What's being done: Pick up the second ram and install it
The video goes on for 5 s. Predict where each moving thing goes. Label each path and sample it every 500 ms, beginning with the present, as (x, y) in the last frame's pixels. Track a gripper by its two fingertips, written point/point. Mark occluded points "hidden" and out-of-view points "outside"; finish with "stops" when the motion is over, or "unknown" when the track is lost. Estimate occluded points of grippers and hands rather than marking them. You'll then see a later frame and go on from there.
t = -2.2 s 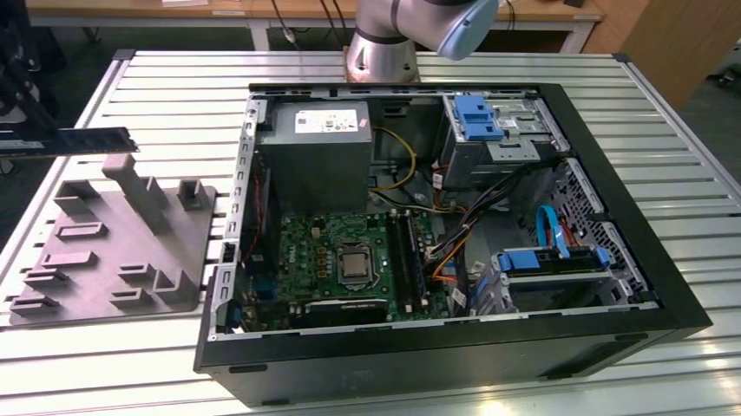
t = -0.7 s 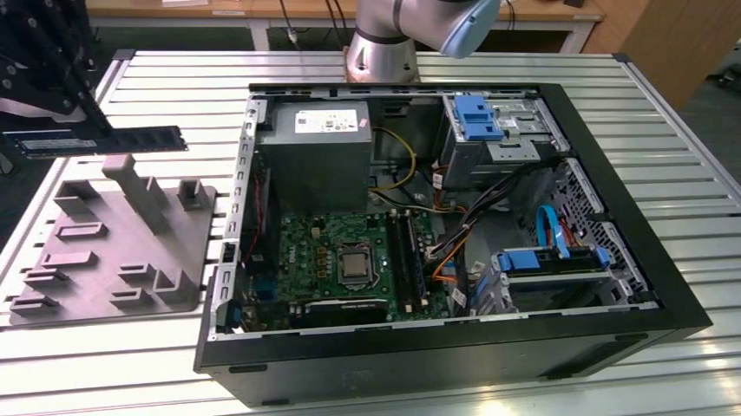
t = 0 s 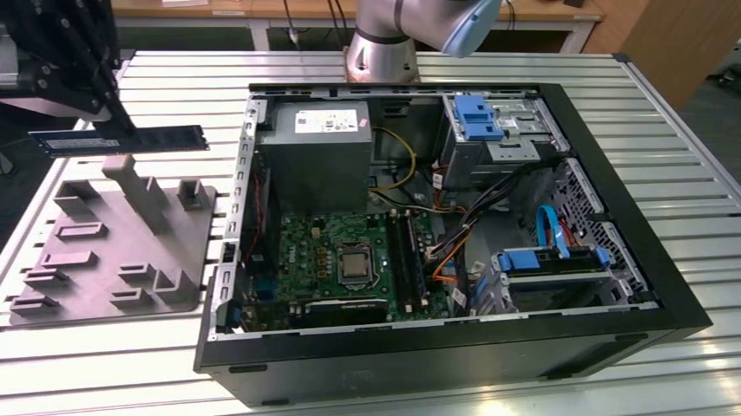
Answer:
blue RAM stick: (118, 141) (133, 140) (149, 140) (167, 140) (183, 140) (200, 139) (216, 139) (232, 139) (246, 139) (259, 139) (272, 139)
gripper: (123, 144)/(123, 145) (138, 144)/(138, 145) (154, 143)/(153, 144) (171, 143)/(170, 144) (187, 142)/(186, 143) (202, 142)/(202, 143) (218, 141)/(218, 142) (236, 141)/(235, 142) (250, 141)/(249, 142) (263, 141)/(263, 142) (276, 141)/(276, 142)

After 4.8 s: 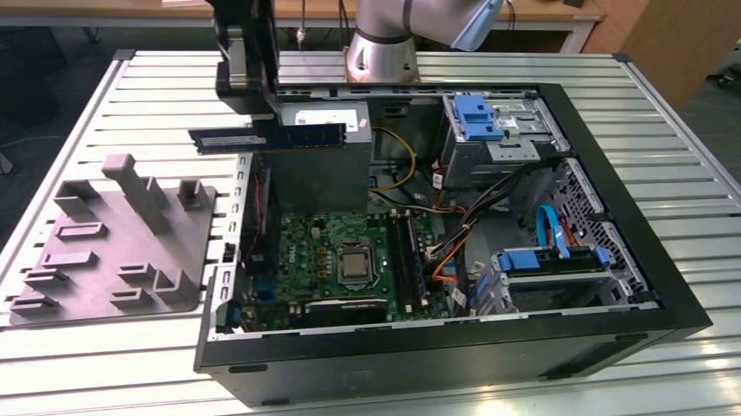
blue RAM stick: (267, 139) (279, 139) (290, 139) (299, 139) (309, 140) (319, 140) (329, 141) (337, 142) (340, 143) (342, 144) (344, 147)
gripper: (271, 141)/(271, 142) (283, 141)/(283, 142) (293, 141)/(293, 142) (304, 141)/(304, 142) (313, 141)/(313, 142) (323, 141)/(323, 142) (332, 142)/(332, 143) (339, 143)/(340, 144) (343, 144)/(343, 145) stops

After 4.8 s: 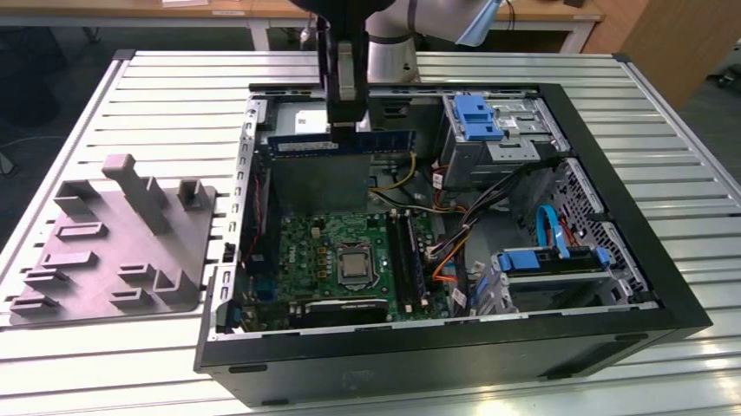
blue RAM stick: (343, 146) (347, 149) (351, 152) (354, 156) (358, 158) (362, 162) (365, 164) (368, 166) (368, 169) (368, 173) (368, 175)
gripper: (344, 146)/(344, 147) (348, 150)/(348, 151) (353, 153)/(353, 154) (358, 156)/(358, 157) (362, 159)/(362, 160) (365, 162)/(366, 163) (368, 164)/(368, 165) (370, 167)/(370, 168) (371, 169)/(371, 170) (371, 173)/(371, 174) (371, 177)/(371, 178)

